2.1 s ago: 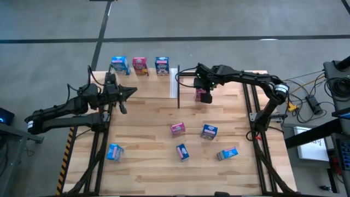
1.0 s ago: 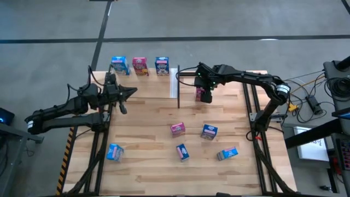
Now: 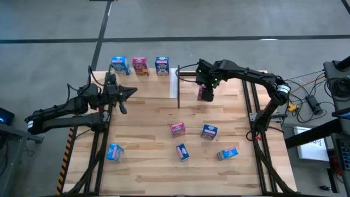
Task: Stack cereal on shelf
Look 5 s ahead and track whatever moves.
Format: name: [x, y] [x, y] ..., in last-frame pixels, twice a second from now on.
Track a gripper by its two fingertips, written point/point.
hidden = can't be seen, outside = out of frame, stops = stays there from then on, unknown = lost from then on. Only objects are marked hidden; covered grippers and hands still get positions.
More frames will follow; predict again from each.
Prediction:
pink cereal box: [203, 92] [192, 83] [176, 78] [164, 79] [162, 81] stops
robot's left gripper: [137, 89]/[137, 89] [137, 89]/[137, 89] [137, 88]/[137, 88] [137, 88]/[137, 88] [137, 88]/[137, 88] [137, 88]/[137, 88] [137, 88]/[137, 88] [138, 87]/[138, 87] [144, 85]/[144, 85] [150, 81]/[151, 84] [157, 79]/[159, 85]
robot's right gripper: [204, 92]/[205, 88] [196, 82]/[197, 77] [179, 77]/[181, 71] [167, 78]/[168, 73] [164, 82]/[165, 76] [164, 83]/[165, 75] [164, 81]/[165, 72] [172, 84]/[172, 80] [176, 99]/[176, 99] [184, 103]/[184, 103] [193, 103]/[193, 103]

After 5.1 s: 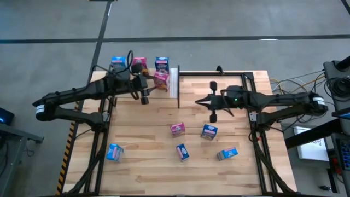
robot's left gripper: [157, 77]/[159, 85] [158, 72]/[161, 82] [162, 71]/[163, 81] [164, 72]/[164, 82] [164, 74]/[164, 83] [163, 71]/[163, 82] [164, 75]/[163, 86] [163, 78]/[163, 86] stops
robot's right gripper: [195, 102]/[195, 102] [198, 109]/[198, 109] stops

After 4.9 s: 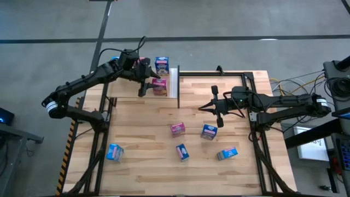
pink cereal box: [160, 87] [160, 86] [160, 86] [160, 86] [160, 86] [152, 82] [145, 78] [143, 77] stops
robot's left gripper: [160, 78]/[159, 86] [162, 76]/[160, 87] [162, 75]/[161, 86] [162, 78]/[160, 86] [161, 79]/[160, 86] [153, 77]/[152, 83] [144, 71]/[145, 77] [142, 71]/[143, 78] [141, 70]/[142, 78] [139, 65]/[140, 74] [142, 80]/[142, 83]

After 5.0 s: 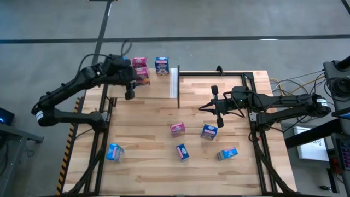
robot's left gripper: [142, 80]/[142, 83] [138, 78]/[138, 78] [136, 76]/[136, 76] [144, 84]/[144, 84] [150, 71]/[150, 71] [150, 70]/[150, 70] [149, 69]/[149, 69] [151, 69]/[151, 69] [148, 72]/[148, 72] [146, 69]/[146, 69] [134, 64]/[134, 64]

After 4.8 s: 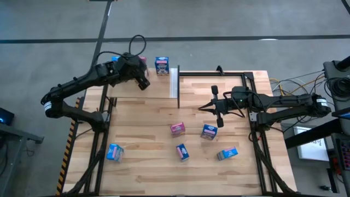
robot's left gripper: [145, 68]/[145, 68] [131, 67]/[131, 67] [131, 69]/[131, 69] [131, 69]/[131, 69] [132, 71]/[132, 71] [130, 70]/[130, 70] [132, 73]/[132, 73] [129, 77]/[129, 77] [125, 78]/[125, 78] stops
robot's right gripper: [198, 109]/[198, 109] [198, 109]/[198, 109] [198, 109]/[198, 109] [198, 109]/[198, 109] [198, 109]/[198, 109] [196, 104]/[196, 104] [177, 91]/[177, 91] [163, 78]/[163, 78] [154, 73]/[154, 73] [148, 72]/[148, 72] [147, 72]/[147, 72]

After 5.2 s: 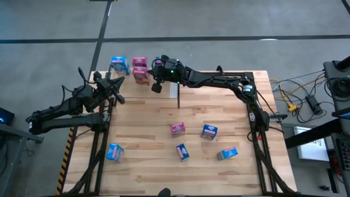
robot's right gripper: [148, 71]/[148, 71] [146, 70]/[146, 70] [146, 69]/[146, 69] [149, 74]/[149, 74] [158, 92]/[158, 92] [179, 115]/[179, 115] [199, 126]/[199, 126] [208, 126]/[208, 126] [210, 134]/[212, 126] stops

